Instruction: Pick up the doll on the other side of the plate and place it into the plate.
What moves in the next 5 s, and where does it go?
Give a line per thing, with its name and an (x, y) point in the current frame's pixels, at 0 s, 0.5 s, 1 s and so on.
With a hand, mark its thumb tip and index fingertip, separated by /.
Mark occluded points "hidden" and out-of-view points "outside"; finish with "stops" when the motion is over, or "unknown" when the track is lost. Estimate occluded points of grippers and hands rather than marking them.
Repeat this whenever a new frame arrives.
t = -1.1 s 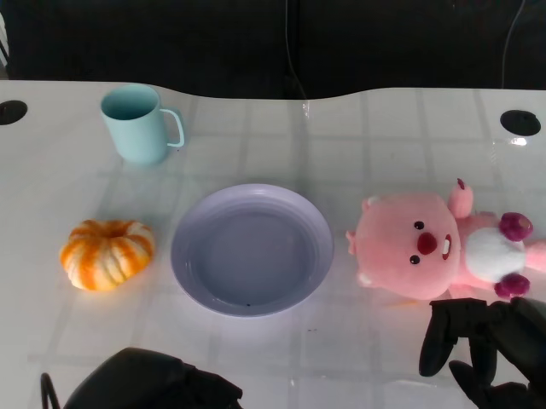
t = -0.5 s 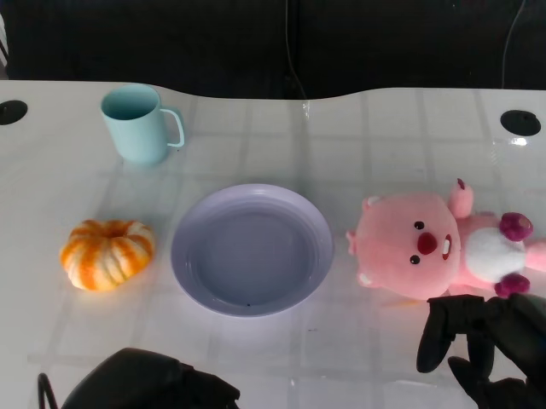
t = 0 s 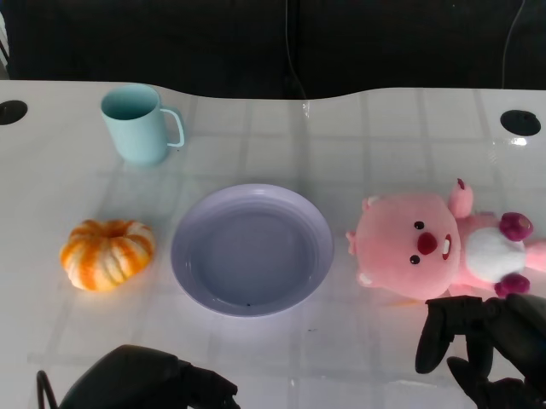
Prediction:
pink plush doll: (442, 247) (442, 247) (442, 247) (442, 247) (443, 245) (445, 238) (434, 238) (423, 237) (403, 233) (345, 216) (309, 221)
right robot hand: (449, 359)/(421, 370) (444, 338)/(424, 291) (444, 319)/(430, 223) (457, 305)/(450, 203) (460, 288)/(454, 205) (463, 278)/(458, 212) (454, 272)/(448, 212) (444, 266)/(439, 212) (425, 259)/(419, 207) (365, 248)/(361, 183) (326, 249)/(316, 179)

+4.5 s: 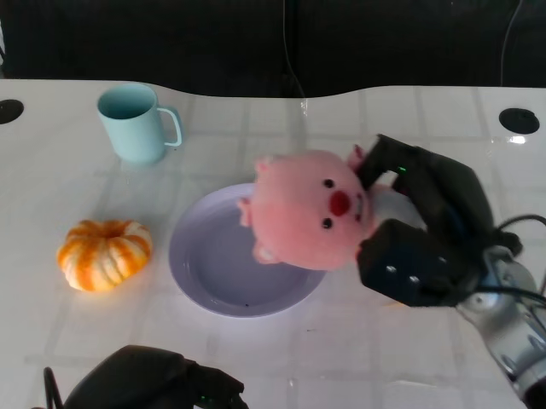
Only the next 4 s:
pink plush doll: (345, 216) (309, 221) (274, 226) (259, 226) (259, 223) stops
right robot hand: (365, 248)/(361, 183) (326, 249)/(316, 179) (287, 249)/(271, 175) (308, 263)/(286, 201) (368, 285)/(343, 248) (419, 308)/(388, 298) (444, 327)/(414, 335) (446, 333)/(428, 344) (445, 335)/(427, 345)

